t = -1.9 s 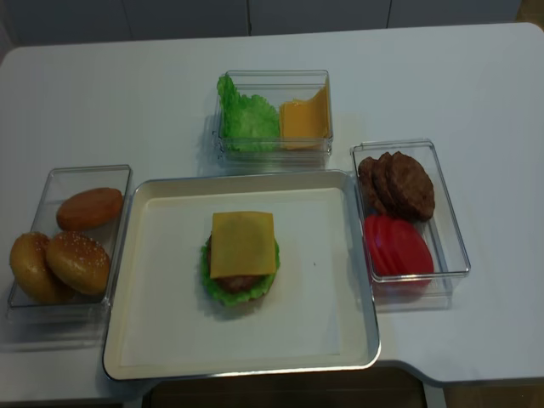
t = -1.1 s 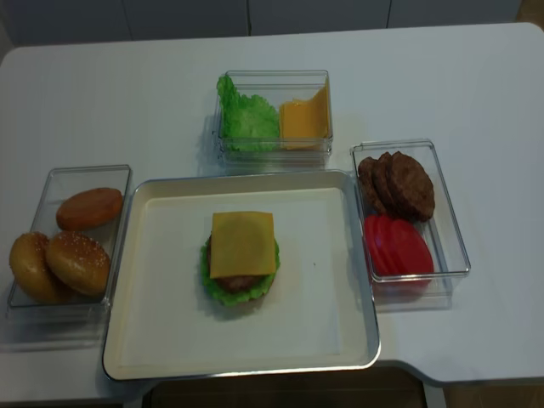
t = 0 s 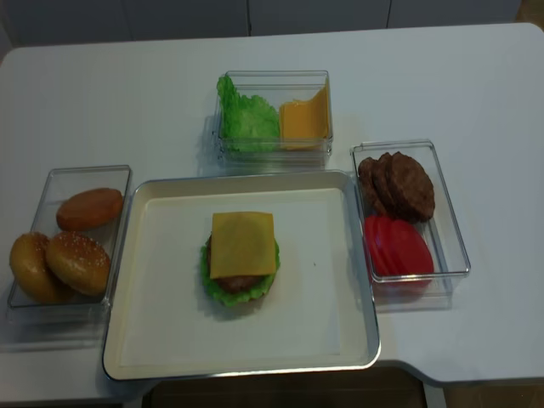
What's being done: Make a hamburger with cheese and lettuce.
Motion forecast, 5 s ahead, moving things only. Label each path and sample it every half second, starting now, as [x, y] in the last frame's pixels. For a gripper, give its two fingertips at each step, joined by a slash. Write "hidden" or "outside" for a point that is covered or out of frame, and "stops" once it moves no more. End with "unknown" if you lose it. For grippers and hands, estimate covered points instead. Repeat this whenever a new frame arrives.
sesame top bun: [39, 269] [39, 269] [39, 269] [39, 269] [39, 269] [39, 269] [38, 270] [38, 270] [35, 266] [31, 260] [27, 254]
black robot gripper: outside [20, 221]/[20, 238] [11, 232]/[0, 255] [25, 241]/[0, 266] [26, 236]/[0, 261] [38, 244]/[1, 268] [43, 250]/[4, 273] [45, 254]/[13, 273] [41, 250]/[12, 267] [35, 244]/[9, 260] [30, 239]/[6, 253]

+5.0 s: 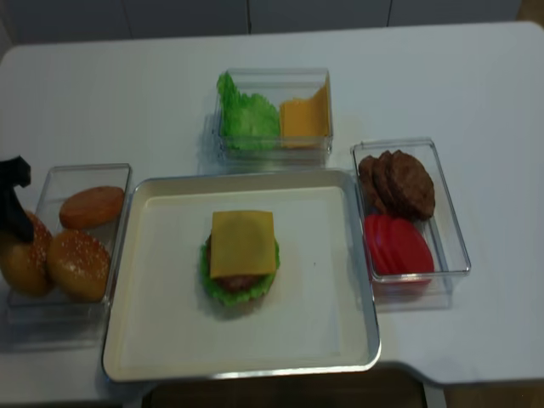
sesame top bun: [27, 254] [17, 248] [22, 230] [58, 197] [120, 183] [185, 192] [229, 204] [236, 219] [237, 220] [234, 224] [233, 225]
black robot gripper: [30, 239]/[6, 253] [16, 235]/[1, 248] [21, 216]/[4, 230] [54, 181]/[35, 196] [113, 165]/[96, 180] [177, 172]/[161, 188] [222, 182]/[206, 198] [230, 197]/[213, 212] [230, 200]/[214, 214] [228, 202]/[212, 217] [227, 204]/[211, 218]

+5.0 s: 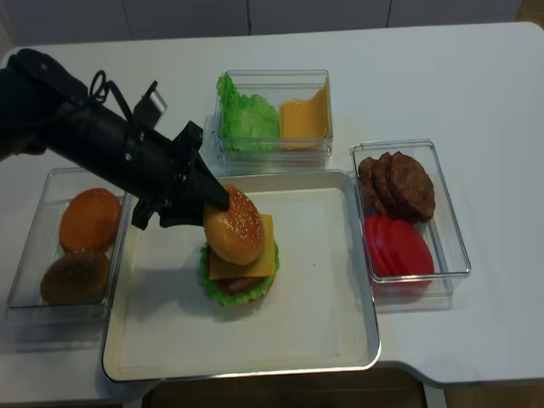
sesame top bun: [233, 225] [233, 225] [233, 225] [236, 226] [236, 228] [236, 228] [236, 228] [236, 231] [237, 237] [237, 244] [237, 247]
black robot gripper: [227, 204]/[211, 218] [227, 204]/[211, 218] [227, 204]/[211, 218] [230, 204]/[213, 219] [230, 206]/[213, 222] [230, 206]/[213, 222] [230, 206]/[213, 222] [229, 210]/[211, 227] [227, 221]/[206, 239] [224, 232]/[201, 251] [223, 233]/[197, 254]

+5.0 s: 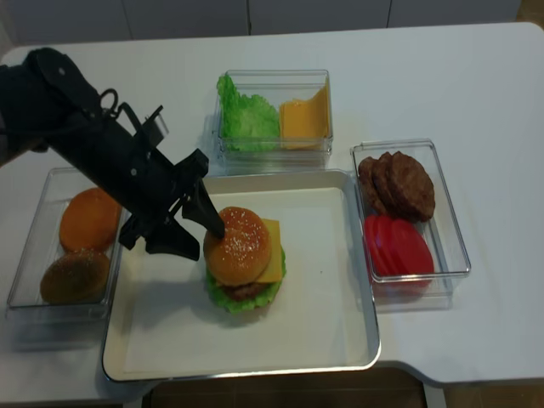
black robot gripper: [223, 234]/[197, 254] [223, 229]/[189, 256] [185, 195]/[149, 217] [120, 234]/[96, 255] [54, 273]/[43, 294] [6, 320]/[5, 342] [3, 360]/[3, 383] outside outside outside outside

